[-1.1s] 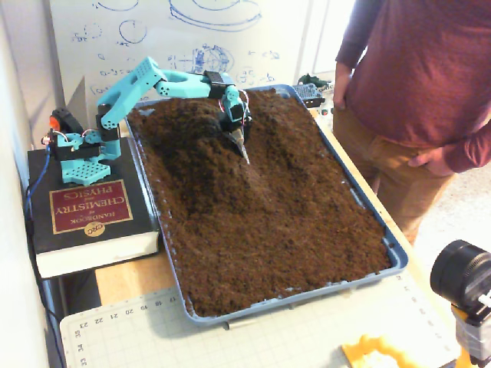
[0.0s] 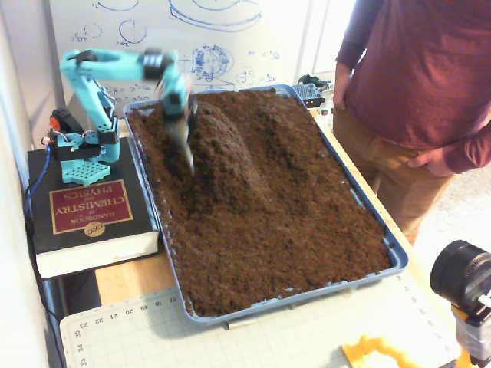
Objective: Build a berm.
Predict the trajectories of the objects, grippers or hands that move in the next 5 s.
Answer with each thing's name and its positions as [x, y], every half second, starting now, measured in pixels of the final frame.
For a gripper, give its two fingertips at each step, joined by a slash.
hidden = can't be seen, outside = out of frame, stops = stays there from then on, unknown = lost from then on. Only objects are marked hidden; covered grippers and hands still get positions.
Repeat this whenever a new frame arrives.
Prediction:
metal trowel: [183, 147] [176, 186] [187, 183] [189, 178] [181, 169] [172, 160] [177, 153] [179, 144] [176, 133] [164, 144] [158, 149]
robot gripper: [180, 139]/[189, 136] [172, 178]/[182, 169] [183, 175]/[194, 167] [185, 169]/[196, 162] [177, 161]/[187, 153] [168, 153]/[177, 144] [173, 146]/[182, 139] [175, 138]/[183, 133] [171, 127]/[179, 126] [158, 137]/[166, 134] [151, 142]/[159, 141]

